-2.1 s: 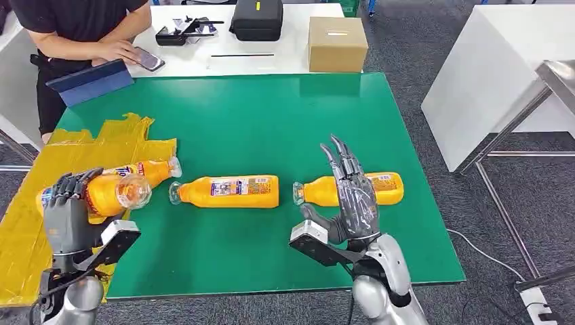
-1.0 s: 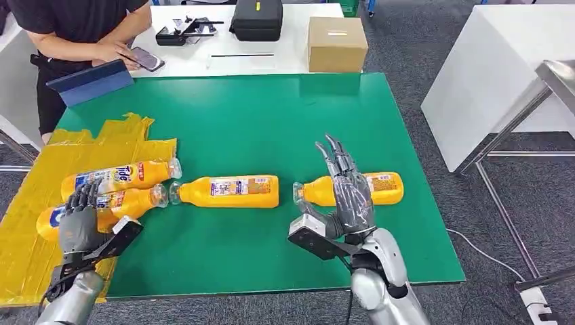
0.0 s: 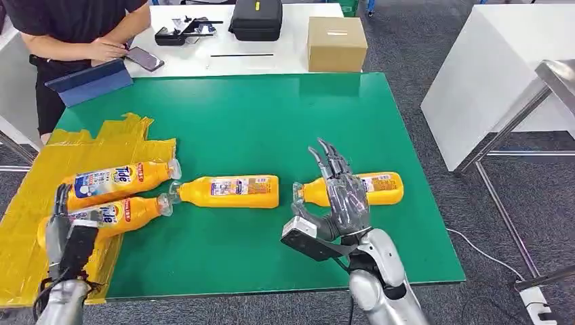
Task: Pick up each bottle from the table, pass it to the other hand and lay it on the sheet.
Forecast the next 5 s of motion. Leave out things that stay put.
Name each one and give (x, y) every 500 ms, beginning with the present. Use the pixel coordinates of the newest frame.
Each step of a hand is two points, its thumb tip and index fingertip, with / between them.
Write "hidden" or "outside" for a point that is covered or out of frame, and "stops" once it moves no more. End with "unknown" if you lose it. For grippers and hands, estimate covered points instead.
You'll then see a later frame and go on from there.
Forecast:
orange detergent bottle: (120, 180) (120, 180) (120, 180) (121, 180) (97, 142) (118, 53) (176, 24) stops
orange detergent bottle: (102, 221) (102, 221) (102, 221) (102, 221) (102, 221) (102, 221) (102, 221) (102, 221) (102, 222) (19, 98) (68, 58)
left robot hand: (95, 214)/(68, 185) (59, 250)/(37, 208) (18, 270)/(14, 215) (0, 277)/(3, 224) (0, 281)/(2, 230) (0, 284)/(4, 230) (0, 287)/(6, 233) (0, 292)/(6, 239) (0, 296)/(4, 243) (0, 300)/(1, 246) (0, 306)/(0, 258)
right robot hand: (294, 205)/(309, 147) (337, 216)/(365, 165) (362, 219)/(392, 168) (350, 202)/(368, 152) (340, 192)/(351, 147) (349, 194)/(357, 147) (352, 195)/(359, 145) (348, 207)/(356, 160) (361, 208)/(353, 160) (366, 198)/(366, 150) (369, 196)/(368, 154)
human hand on the left: (119, 44)/(128, 51) (75, 94)/(68, 106) (48, 117)/(36, 131) (78, 148)/(69, 162) (78, 123)/(66, 144) (111, 48)/(113, 66) (174, 35)/(187, 48) (93, 16)/(101, 27) (76, 206)/(67, 233) (23, 85)/(14, 109) (74, 59)/(74, 77)

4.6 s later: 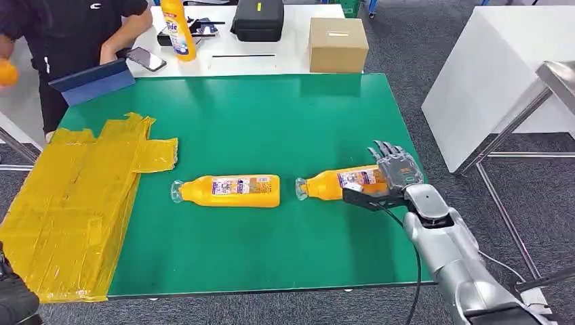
orange detergent bottle: (2, 73) (84, 55) (167, 37) stops
orange detergent bottle: (351, 182) (352, 182) (352, 181) (353, 182) (355, 184) (342, 168) (302, 125) (265, 100) (233, 104) (214, 117) (196, 128)
left robot hand: (0, 301)/(0, 246) (0, 307)/(0, 261) (0, 314)/(0, 277) (0, 314)/(0, 277) (0, 313)/(0, 273) (9, 296)/(15, 250) (31, 254)/(54, 202) (65, 222)/(97, 170) (98, 201)/(119, 152) (155, 185)/(140, 138) (184, 173)/(147, 134)
right robot hand: (367, 196)/(368, 148) (370, 197)/(368, 155) (373, 198)/(368, 162) (374, 198)/(370, 166) (377, 200)/(374, 167) (368, 186)/(364, 148) (339, 149)/(332, 99) (307, 128)/(301, 70) (274, 137)/(275, 79) (256, 151)/(253, 98) (240, 162)/(237, 115)
human hand on the left: (13, 61)/(4, 84) (90, 58)/(92, 75) (167, 55)/(180, 66) (113, 58)/(121, 66) (104, 54)/(112, 61) (118, 48)/(128, 57) (132, 46)/(144, 57) stops

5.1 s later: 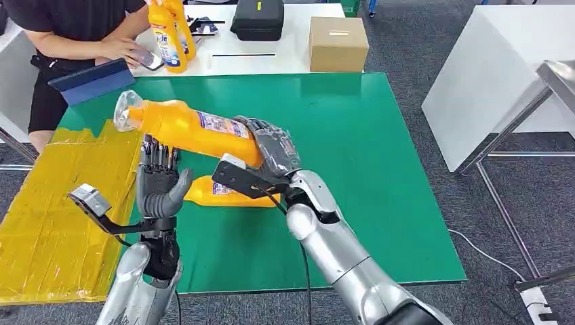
orange detergent bottle: (192, 130) (154, 154) (154, 165) (153, 171) (153, 172) (153, 171) (156, 167) (159, 164) (163, 162) (158, 164) (119, 160)
left robot hand: (189, 171)/(147, 134) (183, 162)/(148, 117) (175, 168)/(150, 127) (173, 171)/(155, 139) (172, 173)/(156, 145) (172, 171)/(156, 144) (178, 170)/(162, 140) (179, 168)/(166, 138) (178, 166)/(165, 135) (170, 167)/(159, 136) (129, 158)/(115, 135)
right robot hand: (236, 164)/(234, 118) (203, 187)/(198, 138) (199, 194)/(192, 148) (199, 197)/(190, 151) (199, 198)/(190, 152) (199, 197)/(190, 151) (203, 198)/(195, 143) (205, 196)/(201, 141) (204, 186)/(211, 127) (216, 184)/(225, 118) (245, 188)/(257, 122)
human hand on the left: (134, 44)/(146, 56) (137, 45)/(149, 56) (128, 44)/(137, 54) (128, 44)/(137, 53) (125, 44)/(134, 54) (129, 43)/(139, 53) (125, 45)/(134, 54) (131, 43)/(141, 52) stops

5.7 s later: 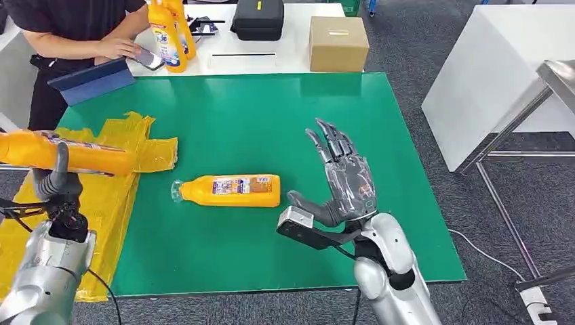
orange detergent bottle: (54, 153) (48, 141) (65, 139) (93, 144) (98, 153) (104, 162) (123, 166) (138, 169) (142, 172) (127, 143) (79, 23)
left robot hand: (62, 144)/(40, 132) (83, 147)/(18, 139) (96, 145)/(43, 119) (112, 158)/(93, 122) (119, 165)/(100, 131) (125, 171)/(107, 141) (128, 172)/(109, 135) (117, 169)/(100, 125) (98, 163)/(86, 117) (79, 152)/(68, 108) (88, 149)/(82, 106)
right robot hand: (289, 194)/(306, 130) (288, 201)/(305, 137) (287, 202)/(303, 138) (295, 207)/(308, 143) (298, 212)/(312, 149) (301, 218)/(316, 156) (303, 221)/(317, 159) (299, 218)/(312, 159) (293, 212)/(304, 155) (289, 197)/(302, 145) (281, 190)/(289, 144)
human hand on the left: (131, 43)/(142, 52) (125, 43)/(134, 52) (125, 43)/(134, 52) (52, 113)/(43, 126) outside outside outside outside (32, 140)/(25, 152) (110, 138)/(100, 164) (75, 57)/(90, 72)

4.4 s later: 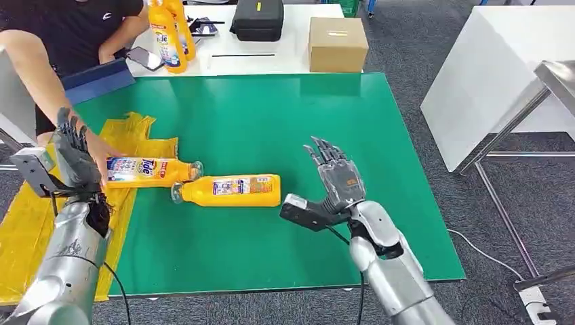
orange detergent bottle: (142, 172) (67, 27) (124, 8) (138, 15) (153, 23) stops
left robot hand: (76, 153)/(65, 109) (88, 151)/(81, 108) (86, 144)/(87, 101) (85, 148)/(84, 106) (83, 152)/(81, 110) (78, 155)/(76, 115) (72, 164)/(70, 123) (68, 170)/(66, 128) (66, 171)/(66, 130) (63, 174)/(64, 135) (57, 178)/(60, 141)
right robot hand: (291, 199)/(304, 145) (283, 189)/(293, 143) (272, 194)/(276, 147) (239, 199)/(244, 151) (206, 204)/(212, 155) (196, 213)/(201, 163) (210, 215)/(214, 170) (226, 212)/(230, 169) (233, 212)/(238, 170) (241, 212)/(245, 175) (245, 213)/(248, 176)
human hand on the left: (122, 156)/(106, 184) (61, 66)/(77, 82) (128, 22)/(143, 35) (126, 32)/(138, 42) (124, 42)/(134, 50) (128, 42)/(137, 50) (131, 43)/(141, 52) (131, 42)/(141, 51) (133, 42)/(143, 50) (127, 44)/(136, 52) (124, 44)/(133, 52)

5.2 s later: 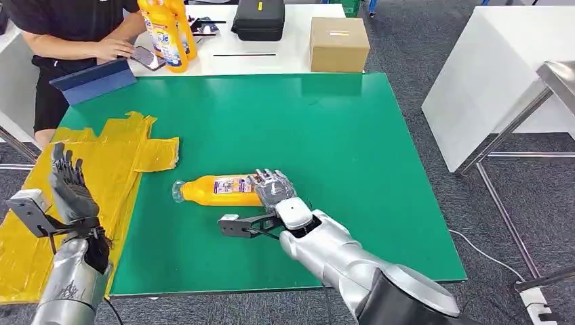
orange detergent bottle: (228, 191) (232, 191) (234, 193) (233, 193) (232, 192) (234, 194) (237, 196) (238, 197) (237, 203) (234, 201) (220, 198)
left robot hand: (55, 180)/(58, 144) (49, 181)/(54, 145) (40, 183)/(42, 145) (32, 184)/(35, 147) (24, 184)/(28, 150) (29, 178)/(33, 143) (37, 170)/(43, 136) (44, 164)/(51, 132) (44, 162)/(51, 130) (41, 162)/(50, 131) (38, 163)/(47, 133)
right robot hand: (245, 213)/(248, 176) (251, 209)/(252, 176) (252, 207)/(253, 173) (251, 209)/(252, 174) (251, 211)/(251, 175) (260, 212)/(262, 176) (269, 213)/(274, 177) (272, 213)/(279, 178) (276, 213)/(282, 185) (270, 208)/(275, 173) (259, 195)/(263, 155)

